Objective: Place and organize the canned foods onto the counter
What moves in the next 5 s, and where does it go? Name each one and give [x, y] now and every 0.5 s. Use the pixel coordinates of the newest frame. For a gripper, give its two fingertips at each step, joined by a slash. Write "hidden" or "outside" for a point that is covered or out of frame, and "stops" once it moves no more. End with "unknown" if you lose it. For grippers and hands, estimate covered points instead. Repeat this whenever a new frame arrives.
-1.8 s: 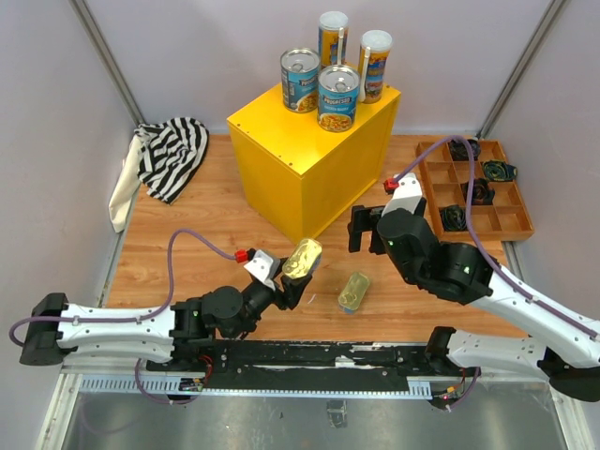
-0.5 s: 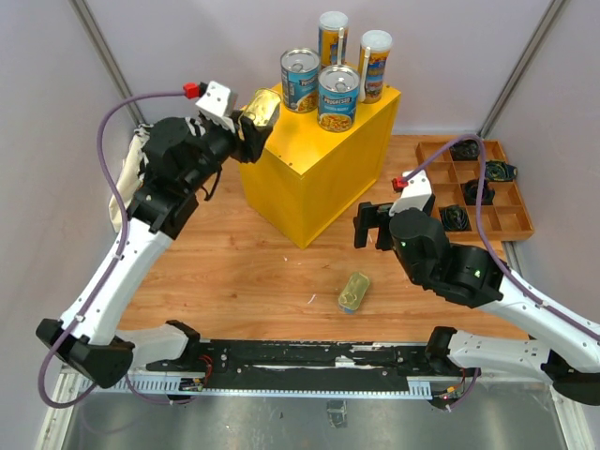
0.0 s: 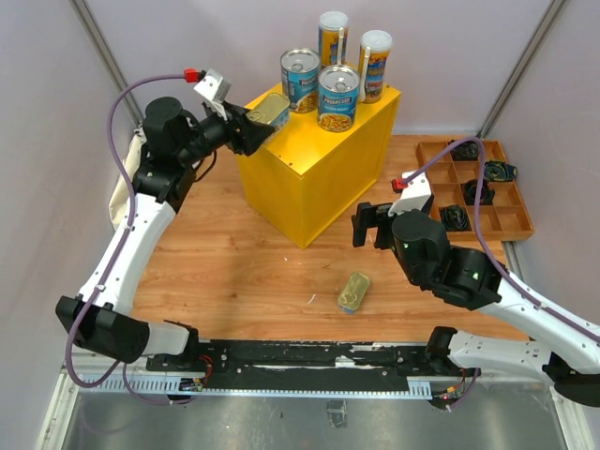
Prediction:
robot's left gripper: [256, 114]/[272, 126] [255, 105]/[271, 118] [249, 111]/[264, 123] [252, 114]/[266, 126] [253, 114]/[267, 126] [249, 111]/[271, 129] [245, 108]/[268, 127] [238, 108]/[263, 126] [234, 105]/[260, 124] [249, 149]/[276, 174] [273, 233]/[294, 255]
robot's right gripper: [354, 215]/[395, 209] [348, 217]/[388, 208] [344, 212]/[385, 202] [340, 213]/[380, 203] [339, 212]/[379, 202] [339, 213]/[380, 202] [339, 213]/[380, 202] [338, 213]/[378, 202] [337, 214]/[377, 203] [343, 226]/[383, 219] [345, 271]/[380, 279]

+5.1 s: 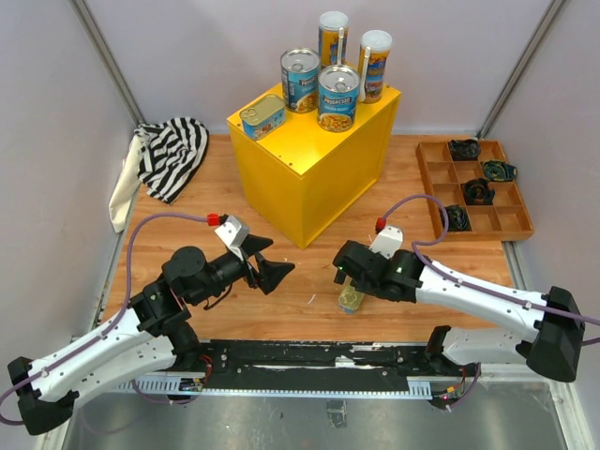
rectangular blue tin with gold lid: [353, 292] [353, 292] [353, 293] [348, 295] [340, 292] [336, 292] [336, 292] [336, 290] [336, 287] [333, 282] [330, 270]
robot's left gripper: [272, 241]/[294, 262] [283, 263]/[303, 285] [292, 283]/[311, 306] [299, 291]/[319, 318] [311, 290]/[333, 319] [317, 283]/[342, 310] [325, 282]/[345, 302] [328, 286]/[343, 300] [328, 284]/[343, 298] [324, 281]/[339, 296] [314, 273]/[329, 288]
robot's right gripper: [343, 274]/[377, 285] [344, 282]/[374, 298] [346, 281]/[365, 294] [343, 283]/[358, 293] [336, 279]/[350, 292] [333, 278]/[346, 291] [331, 280]/[344, 294] [330, 278]/[343, 292] [328, 272]/[348, 291] [341, 261]/[367, 285] [368, 245]/[393, 270]

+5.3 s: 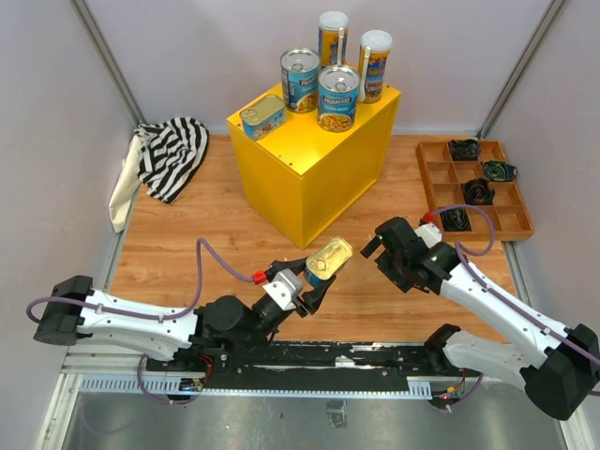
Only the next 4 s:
rectangular blue tin with gold lid: [328, 262] [314, 194] [295, 152] [294, 144] stops
robot's left gripper: [319, 257]/[336, 274] [302, 188]/[322, 203] [287, 147]/[306, 160] [285, 144]/[302, 155] [284, 140]/[301, 150] [285, 136]/[302, 146] [284, 138]/[307, 152] [281, 137]/[307, 154] [238, 152]/[268, 172]
robot's right gripper: [366, 252]/[391, 276] [359, 251]/[385, 272] [357, 250]/[384, 271] [355, 251]/[382, 271] [355, 250]/[382, 270] [355, 249]/[382, 269] [354, 248]/[381, 268] stops

